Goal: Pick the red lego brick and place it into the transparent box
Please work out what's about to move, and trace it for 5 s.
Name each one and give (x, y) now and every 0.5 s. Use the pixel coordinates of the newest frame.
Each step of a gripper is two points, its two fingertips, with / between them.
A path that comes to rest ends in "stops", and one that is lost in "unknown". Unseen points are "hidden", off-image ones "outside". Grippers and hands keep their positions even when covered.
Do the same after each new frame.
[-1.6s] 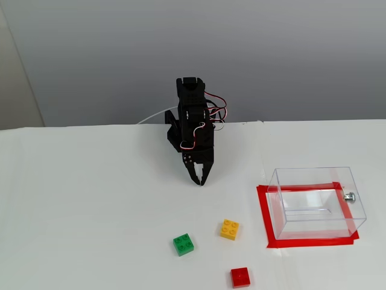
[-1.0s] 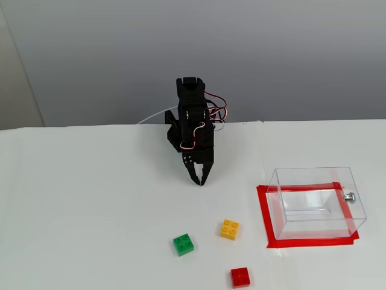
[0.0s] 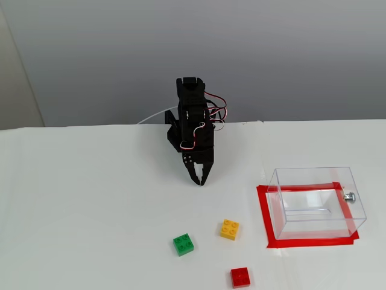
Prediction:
gripper: (199, 196)/(199, 196) (199, 196)/(199, 196) (199, 196)/(199, 196) (200, 205)/(200, 205) (208, 211)/(207, 211) (226, 222)/(226, 222) (244, 240)/(244, 240) (243, 263)/(243, 263) (244, 267)/(210, 276) (258, 269)/(220, 281) (265, 278)/outside

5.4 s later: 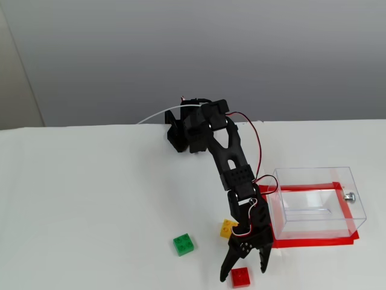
red lego brick: (240, 278) (240, 278) (240, 278) (240, 278) (240, 278) (240, 278) (243, 277) (252, 273) (260, 270) (267, 253) (299, 224)
gripper: (261, 282)/outside (258, 282)/outside (260, 286)/outside (259, 286)/outside (257, 284)/outside (258, 284)/outside (257, 286)/outside (255, 288)/outside (267, 287)/outside (279, 266)/(263, 271) (309, 238)/(296, 246)

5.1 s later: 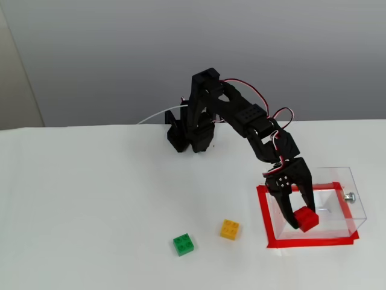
red lego brick: (306, 219) (321, 198) (328, 185) (328, 185) (324, 193) (314, 216) stops
gripper: (318, 230)/(305, 239) (328, 205)/(319, 215) (333, 187)/(327, 197) (327, 193)/(322, 202) (327, 193)/(321, 204) (327, 192)/(315, 212) (324, 194)/(317, 206) (324, 197)/(324, 197) (308, 181)/(308, 181) (246, 179)/(246, 179) (220, 178)/(220, 178)

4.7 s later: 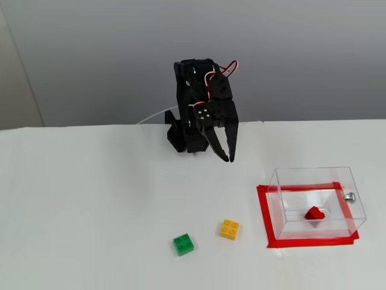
gripper: (233, 179)/(233, 179) (211, 181)/(211, 181) (205, 196)/(205, 196) (203, 205)/(203, 205) (201, 210)/(201, 210) (198, 210)/(198, 210) (198, 197)/(198, 197) stops

